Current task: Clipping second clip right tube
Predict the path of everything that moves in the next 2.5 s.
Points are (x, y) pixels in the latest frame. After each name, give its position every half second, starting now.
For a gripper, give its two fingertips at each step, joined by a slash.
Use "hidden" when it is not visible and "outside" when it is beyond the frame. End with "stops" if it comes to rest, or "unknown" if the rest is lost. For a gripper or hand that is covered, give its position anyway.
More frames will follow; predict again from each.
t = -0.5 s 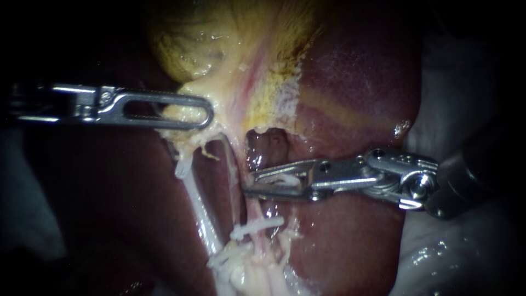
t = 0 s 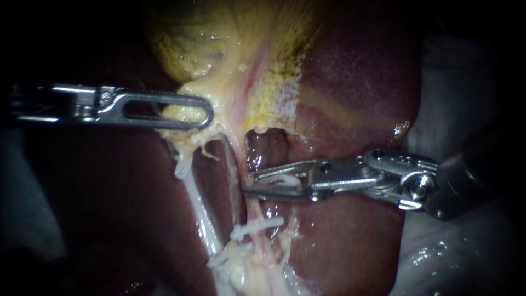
white surgical clip: (274, 183) (270, 186) (264, 197) (254, 215) (246, 224) (242, 221)
right gripper: (248, 177)/(245, 192) (246, 173)/(242, 204) (240, 178)/(236, 220) (231, 197)/(225, 240) (221, 209)/(218, 246) (215, 218)/(215, 230)

